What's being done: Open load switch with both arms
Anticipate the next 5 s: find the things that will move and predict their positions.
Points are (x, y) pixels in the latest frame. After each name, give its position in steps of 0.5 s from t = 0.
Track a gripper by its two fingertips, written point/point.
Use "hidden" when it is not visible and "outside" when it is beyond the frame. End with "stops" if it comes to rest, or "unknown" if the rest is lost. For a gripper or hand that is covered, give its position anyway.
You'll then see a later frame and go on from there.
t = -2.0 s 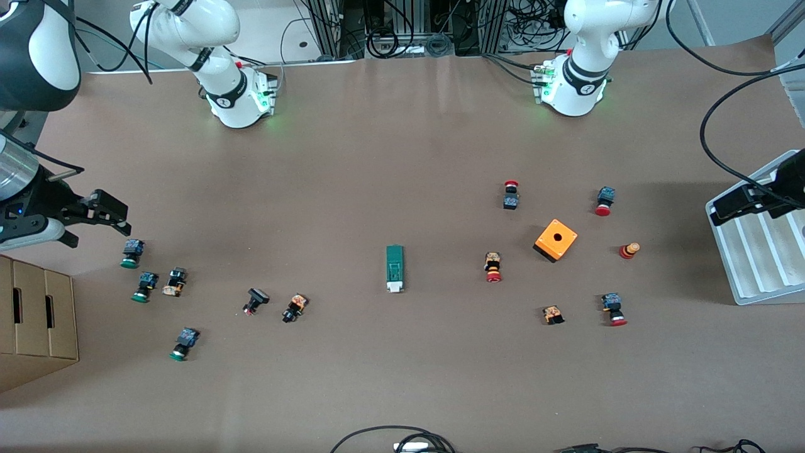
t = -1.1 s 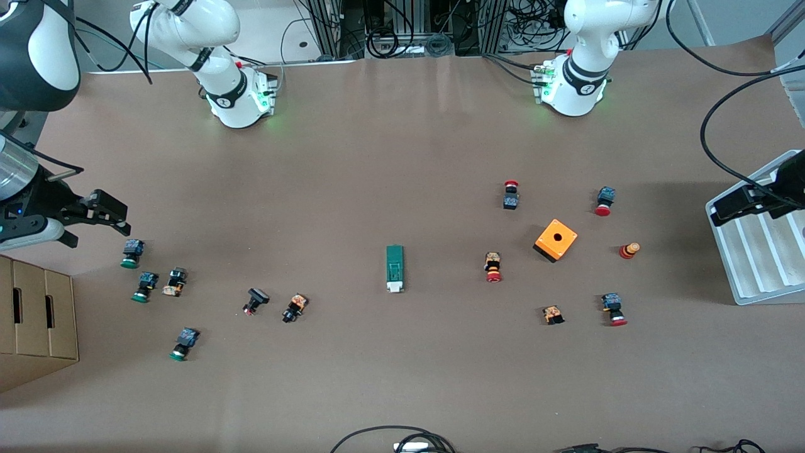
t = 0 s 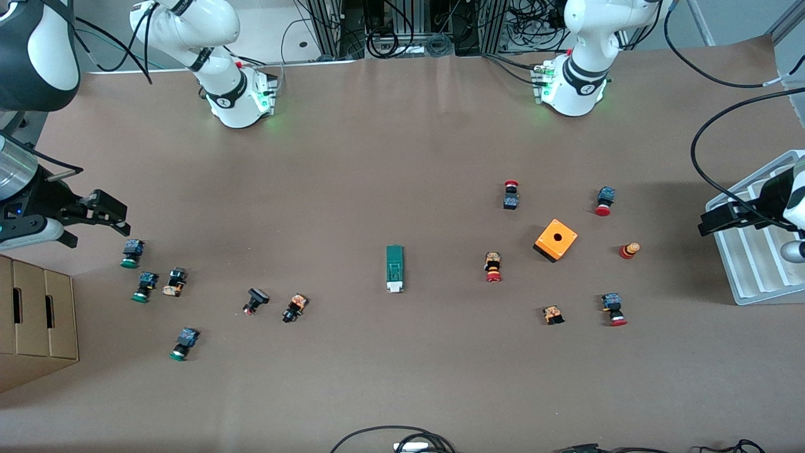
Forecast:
robot's left gripper: (702, 231)/(752, 224) (650, 243)/(699, 242) (585, 263)/(633, 265) (539, 258)/(587, 260) (464, 247)/(509, 243) (414, 233)/(456, 226) (388, 232)/(429, 225) (369, 232)/(407, 228) (373, 237)/(409, 233) (378, 245)/(412, 241) (373, 250)/(407, 247)
robot's right gripper: (79, 243)/(127, 232) (79, 243)/(127, 232) (79, 243)/(127, 232) (79, 243)/(127, 232) (79, 243)/(127, 232) (79, 243)/(127, 232) (79, 243)/(127, 233) (79, 243)/(127, 233) (79, 243)/(127, 233) (78, 244)/(126, 234) (94, 258)/(141, 247)

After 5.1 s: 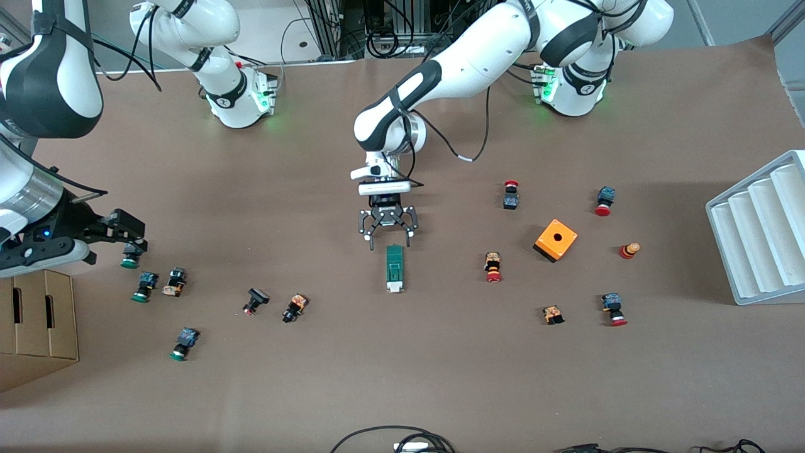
robot's right gripper: (98, 259)/(145, 248) (117, 259)/(162, 246) (130, 265)/(172, 253) (162, 269)/(202, 269) (232, 267)/(268, 277) (273, 262)/(308, 276) (299, 263)/(328, 284) (341, 264)/(363, 291) (372, 267)/(385, 297) (387, 274)/(393, 303) (391, 281)/(395, 303)

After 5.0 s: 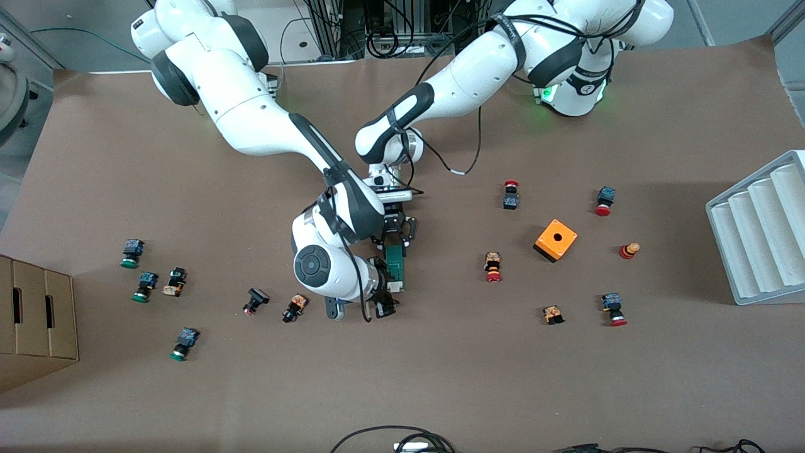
robot's right gripper: (391, 281)/(395, 303) (394, 282)/(396, 304) (398, 279)/(399, 301) (399, 277)/(400, 298) (400, 277)/(401, 295) (400, 277)/(401, 293) (399, 279)/(400, 292) (399, 281)/(400, 292) (398, 280)/(399, 291) (398, 280)/(398, 291) (398, 275)/(398, 284)

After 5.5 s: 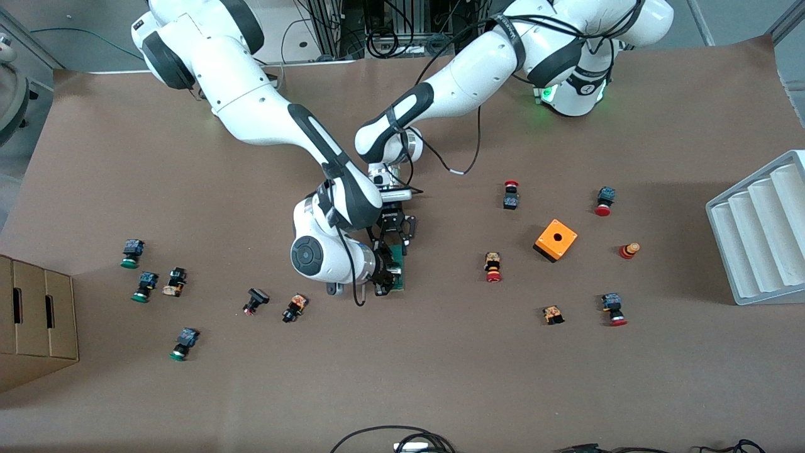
robot's right gripper: (396, 265)/(396, 275) (395, 264)/(396, 274) (397, 263)/(397, 273) (397, 263)/(398, 272) (397, 263)/(398, 271) (396, 262)/(396, 270) (396, 259)/(397, 265) (396, 253)/(397, 260) stops

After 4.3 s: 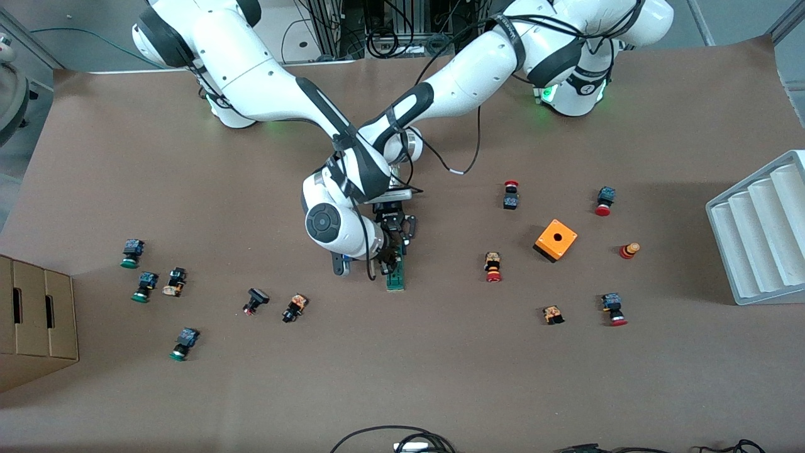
robot's left gripper: (385, 258)/(404, 256) (385, 258)/(404, 256) (385, 258)/(404, 256) (385, 258)/(404, 256) (385, 258)/(404, 256) (378, 255)/(408, 251) (377, 254)/(408, 250) (370, 243)/(402, 237) (361, 232)/(395, 224) (349, 213)/(387, 207) (357, 198)/(399, 194)
robot's right gripper: (396, 250)/(397, 257) (396, 250)/(397, 256) (396, 250)/(397, 256) (396, 251)/(397, 256) (389, 250)/(392, 271) (316, 255)/(336, 284) (151, 246)/(186, 255) (33, 212)/(79, 203) (34, 218)/(82, 209) (29, 223)/(81, 215) (38, 227)/(89, 218)

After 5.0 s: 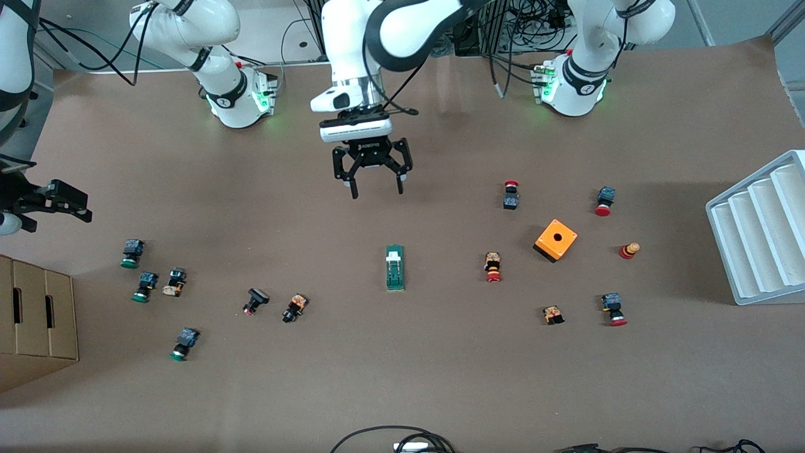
robot's left gripper: (356, 199)/(399, 195) (376, 184)/(425, 182) (410, 185)/(462, 187) (444, 192)/(499, 198) (530, 212)/(589, 216) (613, 220)/(672, 219) (688, 216)/(737, 206) (688, 205)/(735, 195) (688, 204)/(737, 196) (700, 202)/(750, 196) (697, 202)/(747, 196)

